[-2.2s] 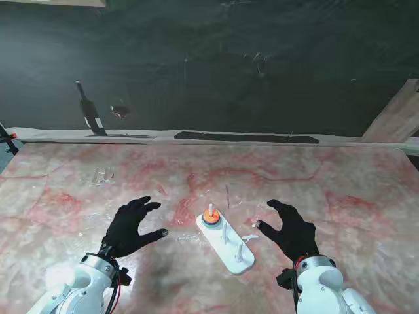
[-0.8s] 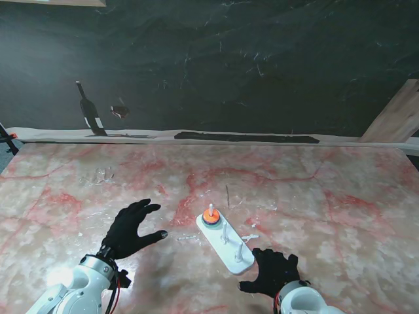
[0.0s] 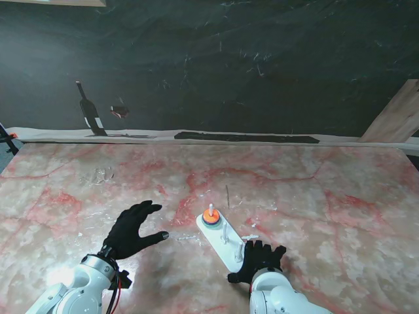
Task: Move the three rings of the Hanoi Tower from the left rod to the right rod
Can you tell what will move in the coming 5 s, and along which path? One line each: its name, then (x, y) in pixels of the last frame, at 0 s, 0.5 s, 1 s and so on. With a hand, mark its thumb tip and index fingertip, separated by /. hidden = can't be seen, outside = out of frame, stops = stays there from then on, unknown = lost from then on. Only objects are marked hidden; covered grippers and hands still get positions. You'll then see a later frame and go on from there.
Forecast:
white three-rod base: (225, 241) (225, 241) (225, 240) (226, 244) (227, 246) (225, 245) (224, 245) (226, 249) (227, 251) (228, 253) (229, 254)
orange ring: (211, 216) (211, 216) (208, 217) (206, 224) (205, 228) (204, 228) (202, 231) (202, 240) (203, 245) (203, 249) (204, 250)
blue ring: (211, 218) (211, 218) (208, 220) (206, 227) (206, 231) (204, 231) (202, 234) (202, 242) (203, 247) (203, 252) (204, 253)
green ring: (211, 220) (211, 220) (208, 222) (207, 229) (206, 233) (204, 233) (202, 236) (203, 244) (203, 249) (204, 253) (204, 254)
left hand: (168, 235)/(162, 207) (168, 235)/(161, 207) (168, 236)/(162, 208) (169, 237)/(164, 209) (170, 238)/(165, 210) (170, 239)/(164, 210) (170, 240)/(165, 211) stops
right hand: (229, 278)/(249, 242) (230, 272)/(247, 237) (236, 272)/(247, 236) (247, 273)/(249, 236) (249, 274)/(249, 237) (244, 271)/(247, 235) (244, 268)/(246, 233) (251, 269)/(246, 233) (254, 268)/(245, 233) (256, 268)/(245, 233) (258, 267)/(247, 233)

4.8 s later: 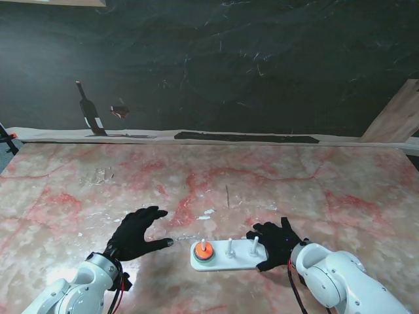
left hand: (172, 242)/(167, 213) (172, 243)/(167, 213) (172, 244)/(168, 215) (189, 258)/(183, 218) (200, 268)/(197, 225) (206, 270)/(204, 228) (207, 268)/(206, 231) (209, 269)/(207, 236) (209, 266)/(207, 237) stops
right hand: (258, 268)/(247, 235) (259, 267)/(247, 230) (273, 254)/(272, 215) (260, 220)/(264, 193) (258, 219)/(261, 196) (260, 220)/(263, 199) (263, 222)/(266, 202) (266, 222)/(269, 203) stops

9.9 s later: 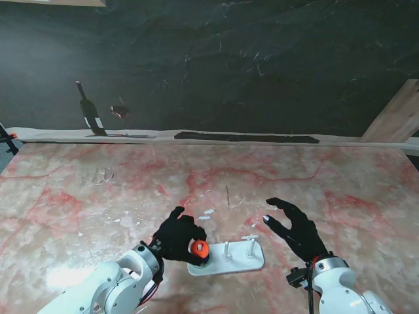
orange ring: (200, 249) (203, 247) (205, 245) (208, 243) (235, 240) (251, 242) (253, 237) (251, 235) (253, 237) (253, 240) (253, 243)
left hand: (204, 264)/(205, 238) (206, 262)/(208, 236) (209, 261)/(211, 234) (211, 259)/(214, 232) (237, 256)/(242, 230) (253, 258)/(258, 232) (254, 253)/(260, 228) (252, 250)/(258, 226) (253, 251)/(259, 227) (254, 254)/(260, 230) (254, 257)/(261, 232)
right hand: (264, 218)/(266, 201) (267, 218)/(269, 202) (269, 219)/(271, 203) (271, 220)/(274, 203) (278, 222)/(281, 206) (283, 224)/(287, 210) stops

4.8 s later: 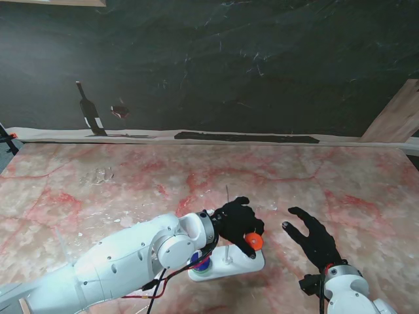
orange ring: (253, 241) (252, 246) (251, 252) (250, 256) stops
left hand: (254, 256)/(261, 232) (253, 258)/(261, 233) (252, 260)/(262, 234) (251, 262)/(262, 235) (237, 256)/(244, 223) (217, 265)/(221, 229) (204, 279)/(209, 242) (202, 281)/(207, 246) (201, 278)/(205, 247) stops

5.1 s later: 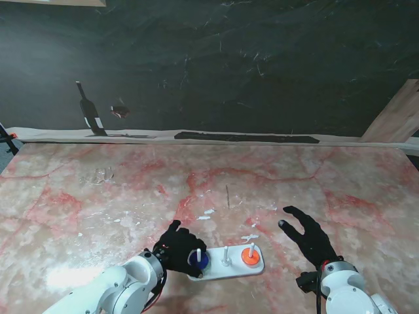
blue ring: (199, 260) (196, 258) (194, 255) (193, 254) (192, 252) (193, 248) (196, 243) (202, 240) (223, 243) (223, 246) (223, 248)
green ring: (200, 263) (197, 261) stops
left hand: (200, 275)/(204, 249) (198, 272)/(202, 248) (196, 269)/(198, 245) (196, 268)/(198, 243) (195, 266)/(199, 241) (196, 262)/(199, 237) (198, 259)/(202, 233) (205, 255)/(209, 228) (225, 258)/(230, 231) (225, 261)/(230, 234) (225, 263)/(230, 237)

